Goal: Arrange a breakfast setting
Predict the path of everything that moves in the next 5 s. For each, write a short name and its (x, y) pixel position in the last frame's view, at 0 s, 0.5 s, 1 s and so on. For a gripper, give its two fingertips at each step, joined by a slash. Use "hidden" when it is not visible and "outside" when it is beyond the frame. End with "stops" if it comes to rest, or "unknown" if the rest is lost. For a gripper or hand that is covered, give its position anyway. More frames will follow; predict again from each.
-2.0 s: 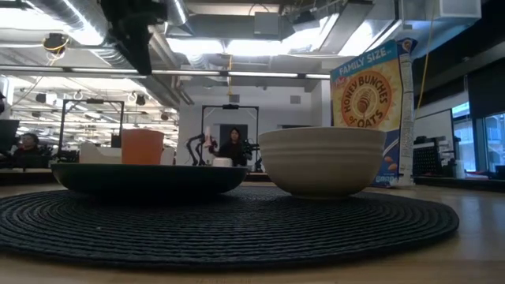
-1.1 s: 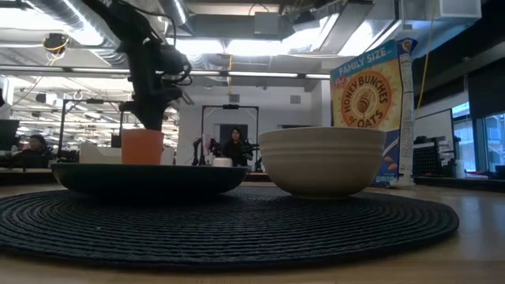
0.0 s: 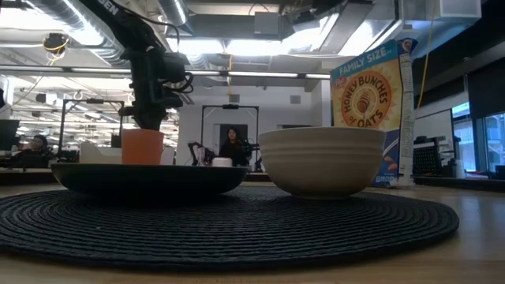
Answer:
red apple: hidden (156, 125) (182, 75) (206, 54) (229, 76) (236, 104) (206, 131) (192, 143) stops
robot's left gripper: (155, 143)/(155, 143) (159, 105)/(160, 105) (176, 46)/(176, 46) (208, 7)/(208, 6) (230, 31)/(230, 31) (238, 61)/(238, 61) (203, 85)/(203, 85) (197, 105)/(196, 105) (204, 91)/(204, 83) (167, 78)/(171, 74) (137, 125)/(142, 124)
robot's right gripper: (314, 14)/(318, 19) (315, 13)/(319, 19) (310, 4)/(314, 13) outside outside outside outside outside outside outside (336, 6)/(340, 12)

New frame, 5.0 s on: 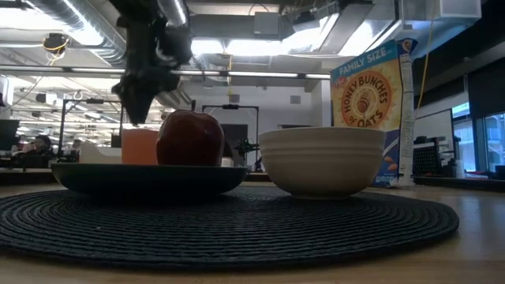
red apple: (190, 145) (190, 145) (190, 145) (190, 145) (190, 145) (190, 145) (190, 145) (192, 145) (206, 145) (219, 144) (216, 144)
orange cup: (143, 154) (143, 154) (162, 143) (210, 133) (233, 149) (234, 155) stops
dark green plate: (150, 181) (150, 181) (150, 181) (150, 181) (150, 181) (150, 181) (150, 181) (152, 182) (164, 183) (174, 185) (174, 185)
robot's left gripper: (137, 125)/(142, 124) (137, 138)/(141, 137) (143, 141)/(143, 141) (210, 109)/(210, 109) (226, 132)/(226, 132) (224, 133)/(228, 131) (161, 82)/(165, 77) (93, 155)/(100, 155) (106, 169)/(117, 166) (78, 113)/(83, 109) outside
robot's right gripper: (336, 6)/(340, 12) (324, 10)/(329, 17) (323, 10)/(327, 17) (313, 2)/(317, 11) (338, 8)/(343, 17) (338, 4)/(343, 12) (341, 2)/(346, 11) outside/(341, 6) outside/(341, 0) outside outside

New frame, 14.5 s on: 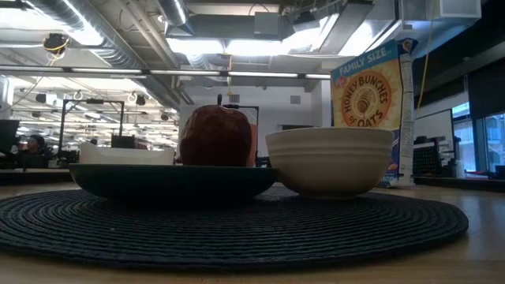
red apple: (216, 144) (216, 144) (216, 144) (216, 144) (216, 144) (219, 144) (225, 144) stops
dark round woven placemat: (223, 227) (223, 227) (223, 227) (223, 227) (223, 227) (227, 229) (234, 232) stops
metal spoon: hidden hidden hidden hidden (141, 69) (119, 127) (93, 163) (85, 169) (76, 178) (64, 192) (62, 196)
robot's left gripper: outside outside outside (180, 2)/(180, 1) (143, 70)/(143, 70) (123, 143)/(123, 143) (126, 150)/(126, 150) (113, 164)/(114, 163) (108, 177)/(109, 177) (109, 181)/(118, 174) (140, 98)/(146, 88)

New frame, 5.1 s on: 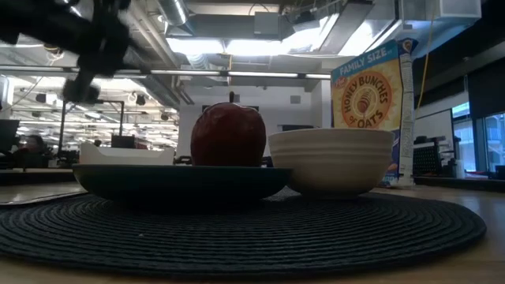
robot's left gripper: (152, 74)/(156, 63) outside outside outside outside (105, 15)/(105, 15) (113, 38)/(113, 38) (125, 50)/(125, 50) (135, 58)/(135, 58) (121, 48)/(121, 48) (119, 54)/(119, 54)
robot's right gripper: outside outside outside outside outside outside (401, 21)/(401, 21) (403, 36)/(403, 36) (403, 38)/(403, 38) (404, 44)/(404, 44) (406, 44)/(406, 44)

